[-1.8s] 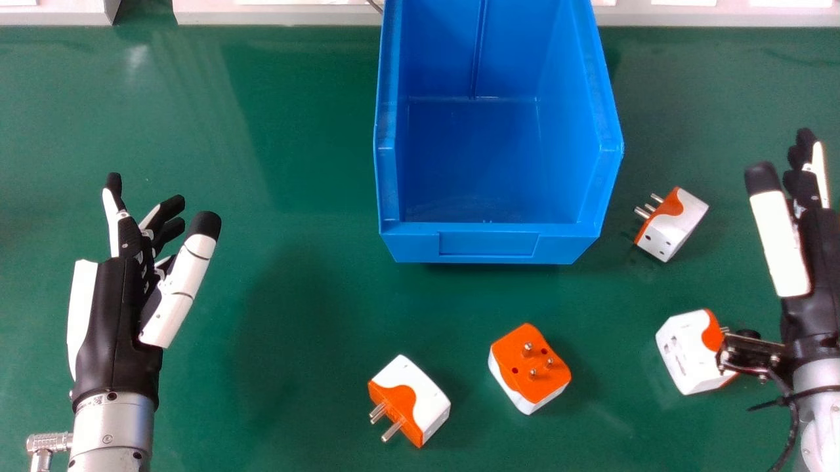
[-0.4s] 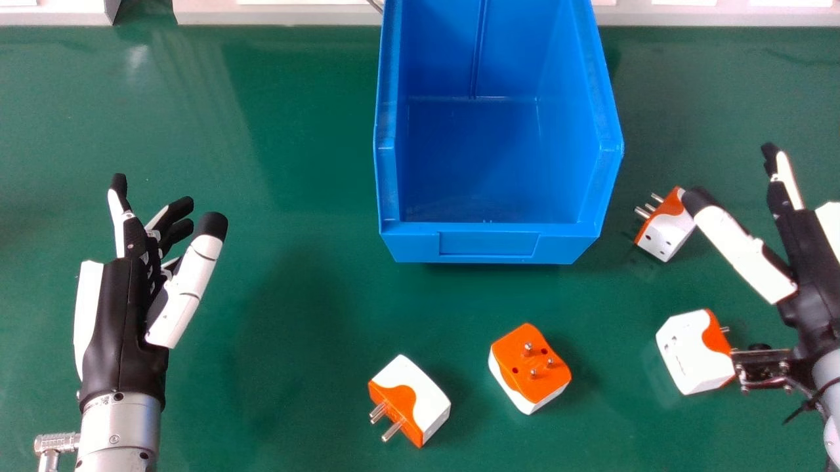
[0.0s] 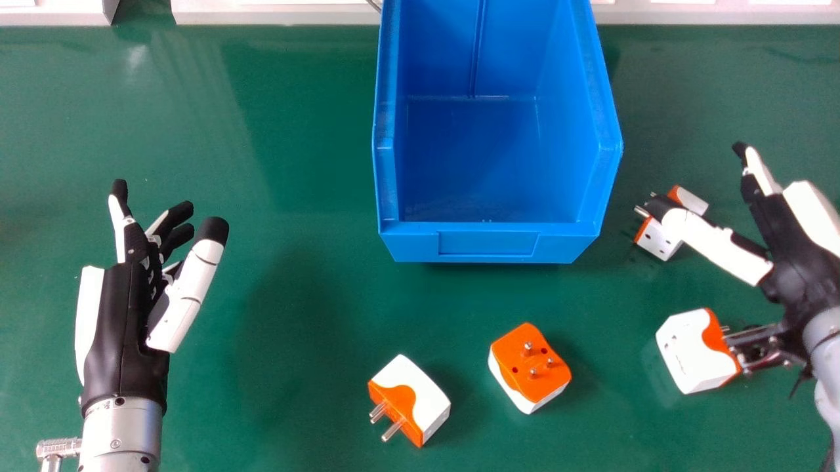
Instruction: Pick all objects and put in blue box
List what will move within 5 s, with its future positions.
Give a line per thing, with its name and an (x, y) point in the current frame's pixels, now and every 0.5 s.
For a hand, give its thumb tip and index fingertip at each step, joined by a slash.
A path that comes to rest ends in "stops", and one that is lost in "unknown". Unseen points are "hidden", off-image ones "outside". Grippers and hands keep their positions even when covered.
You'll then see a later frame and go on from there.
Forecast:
white and orange plug adapter: (672, 222) (672, 222) (672, 222) (672, 222) (674, 221) (676, 220) (676, 220) (676, 220) (684, 226) (696, 233) (699, 229)
left robot hand: (215, 226)/(119, 186) (218, 227)/(124, 190) (218, 228)/(125, 192) (218, 230)/(126, 194) (217, 232)/(124, 195) (215, 232)/(122, 194) (210, 231)/(118, 195) (205, 231)/(113, 195) (203, 231)/(112, 196) stops
right robot hand: (652, 205)/(739, 148) (643, 251)/(705, 153) (651, 261)/(701, 163) (659, 265)/(700, 171) (653, 264)/(690, 173) (641, 260)/(677, 174) (640, 248)/(670, 169) (638, 236)/(663, 163) (649, 244)/(667, 175) (665, 260)/(677, 195) (669, 260)/(680, 190)

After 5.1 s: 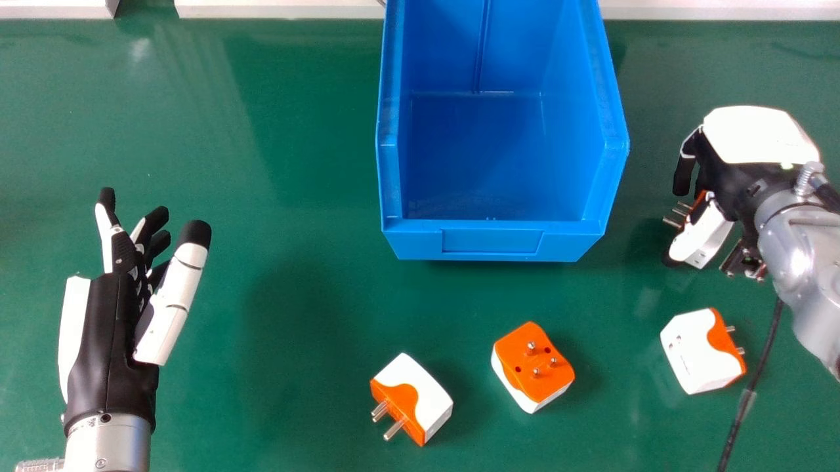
white and orange plug adapter: (700, 228) (709, 210) (728, 200) (682, 200) (592, 206) (503, 211) (468, 169) (446, 115) (472, 131) (442, 172) (456, 187)
left robot hand: (197, 228)/(106, 194) (196, 227)/(106, 195) (194, 224)/(106, 194) (197, 220)/(109, 191) (203, 215)/(114, 187) (210, 210)/(119, 182) (211, 210)/(120, 184) (210, 211)/(121, 187) (209, 214)/(118, 190) (209, 215)/(119, 193) (214, 211)/(124, 187)
right robot hand: (669, 260)/(680, 189) (672, 239)/(692, 164) (691, 240)/(712, 158) (649, 247)/(665, 160) (566, 255)/(573, 167) (483, 264)/(480, 173) (449, 218)/(444, 132) (428, 159)/(421, 79) (450, 169)/(446, 100) (436, 146)/(413, 38) (440, 168)/(415, 47)

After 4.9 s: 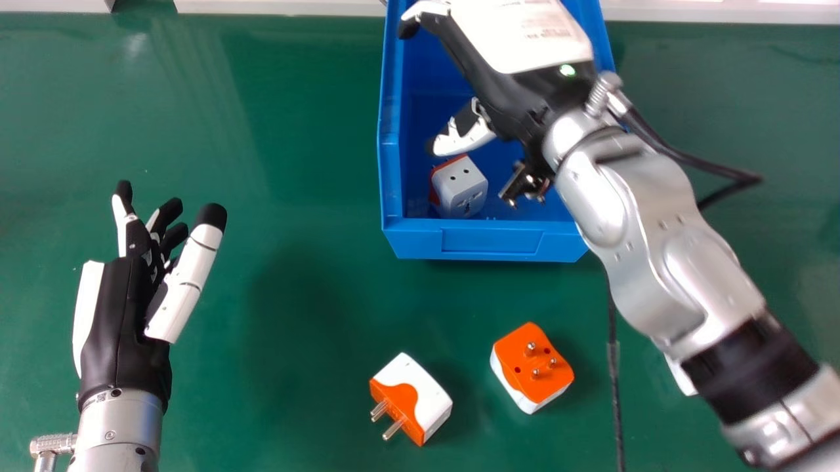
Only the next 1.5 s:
right robot hand: (433, 147)/(406, 31) (467, 253)/(455, 109) (511, 338)/(520, 174) (546, 368)/(572, 201)

